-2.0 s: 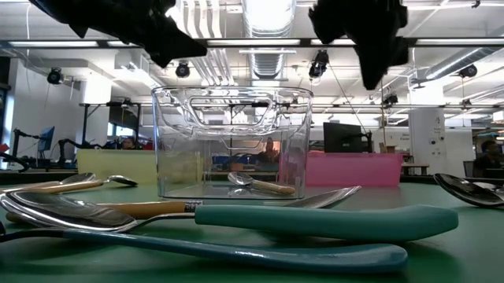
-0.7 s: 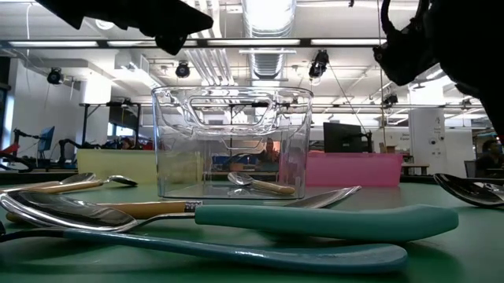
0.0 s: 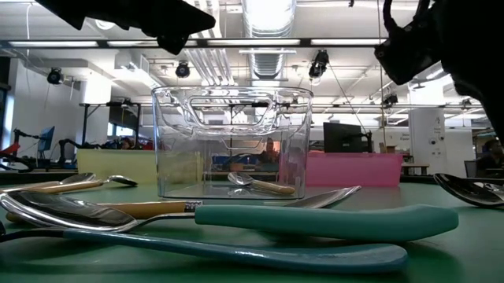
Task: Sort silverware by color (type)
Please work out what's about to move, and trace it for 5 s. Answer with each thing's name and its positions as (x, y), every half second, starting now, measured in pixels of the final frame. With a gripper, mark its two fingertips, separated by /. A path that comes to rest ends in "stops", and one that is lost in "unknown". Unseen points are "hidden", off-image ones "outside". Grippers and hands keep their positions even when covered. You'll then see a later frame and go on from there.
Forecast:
teal-handled spoon: hidden hidden hidden hidden hidden (496, 196) (491, 191) (467, 145) (396, 112) (342, 95) (320, 96)
glossy black spoon: (477, 193) (477, 193) (477, 193) (477, 193) (477, 193) (463, 196) (452, 197) stops
robot's left gripper: (211, 23)/(211, 23) (211, 18)/(211, 18) (208, 13)/(208, 13) (208, 13)/(208, 13) (208, 13)/(208, 13) (208, 13)/(208, 13) (208, 13)/(208, 13) (213, 13)/(213, 13) (215, 16)/(215, 16) (217, 27)/(217, 27) (208, 59)/(208, 59)
robot's right gripper: outside (493, 134)/(487, 138) outside outside outside outside outside (495, 152)/(497, 152) (380, 113)/(382, 114) (316, 87)/(317, 87) (304, 98)/(305, 99)

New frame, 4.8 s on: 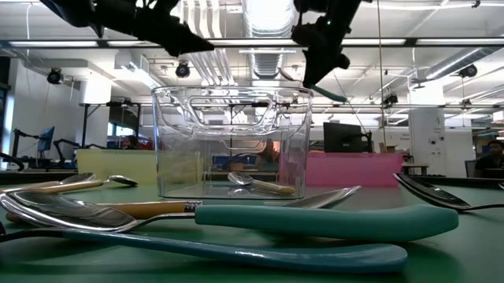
teal-handled spoon: (313, 86) (331, 111) (345, 133) (346, 142) hidden hidden hidden hidden hidden hidden hidden
robot's left gripper: (212, 47)/(212, 47) (205, 62)/(205, 62) stops
robot's right gripper: (305, 88)/(306, 89) (317, 120)/(317, 120) (335, 132)/(334, 133) (336, 151)/(336, 151) (334, 163)/(334, 163) (329, 170)/(329, 169) (327, 170)/(327, 170) (330, 173)/(330, 173) (329, 173)/(329, 173) (331, 174)/(331, 174) (333, 182)/(332, 182)

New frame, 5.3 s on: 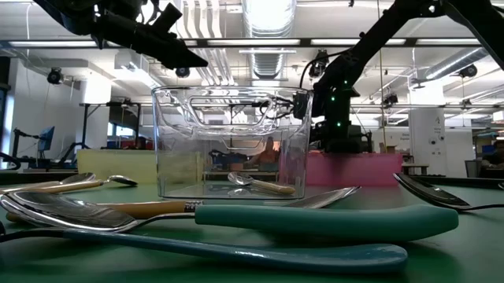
robot's left gripper: (206, 63)/(206, 63) (205, 63)/(205, 63) (205, 63)/(205, 63) (205, 63)/(205, 63) (205, 63)/(205, 63) (205, 63)/(205, 63) (205, 63)/(205, 63) (195, 92)/(195, 92) (135, 115)/(135, 115) (118, 114)/(118, 114) (104, 147)/(108, 146)
robot's right gripper: (332, 182)/(332, 181) (332, 182)/(331, 181) (332, 182)/(331, 181) (332, 182)/(330, 181) (331, 182)/(330, 181) (332, 172)/(331, 170) (322, 138)/(323, 137) (297, 85)/(298, 85) stops

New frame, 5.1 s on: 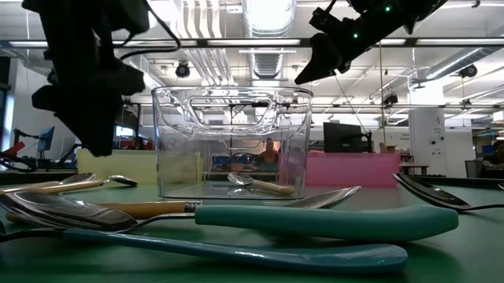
tan-handled spoon: (80, 186) (80, 186) (80, 186) (83, 180) (90, 165) (96, 153) hidden hidden hidden (198, 8) (209, 10)
robot's left gripper: (101, 154)/(106, 154) (91, 177)/(101, 180) (91, 183)/(101, 188) (96, 185)/(101, 188) (100, 184)/(103, 185) (128, 134)/(130, 133) outside outside outside outside outside
robot's right gripper: (295, 82)/(296, 82) (295, 82)/(296, 82) (295, 83)/(296, 83) (295, 83)/(296, 83) (295, 83)/(295, 83) (293, 82)/(294, 82) (283, 69)/(283, 70) (257, 9)/(256, 11) outside outside outside

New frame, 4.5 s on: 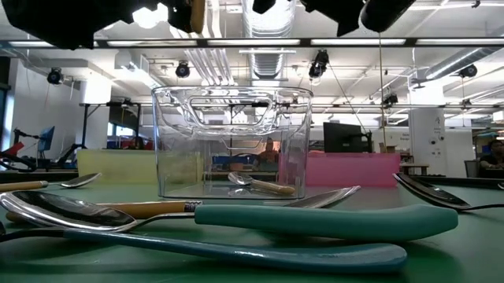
tan-handled spoon: (198, 8) (209, 10) (220, 13) (228, 14) (230, 14) (225, 29) (217, 56) (215, 82) (216, 94) (218, 97) (215, 116)
robot's left gripper: outside outside outside outside outside (212, 22)/(206, 16) (179, 19)/(182, 19) (167, 32)/(173, 35) (166, 35)/(172, 38) stops
robot's right gripper: outside outside outside outside outside outside (209, 32)/(210, 33) (209, 61)/(209, 62) (229, 96)/(229, 97) (225, 99)/(226, 99) (221, 114)/(222, 114)

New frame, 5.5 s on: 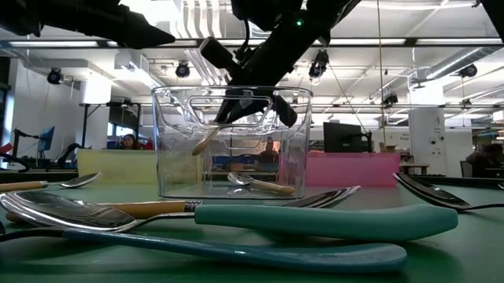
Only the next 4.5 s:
tan-handled spoon: (211, 135) (210, 144) (209, 153) (217, 157) (216, 157) (210, 161) (204, 164) (200, 166) stops
robot's right gripper: (218, 123)/(219, 124) (208, 132)/(209, 132) (214, 137)/(214, 138) (217, 140)/(218, 141) (217, 140)/(217, 140) (207, 132)/(207, 132) (202, 146)/(203, 146) (203, 146)/(203, 146) (201, 144)/(204, 146) (198, 143)/(206, 148)

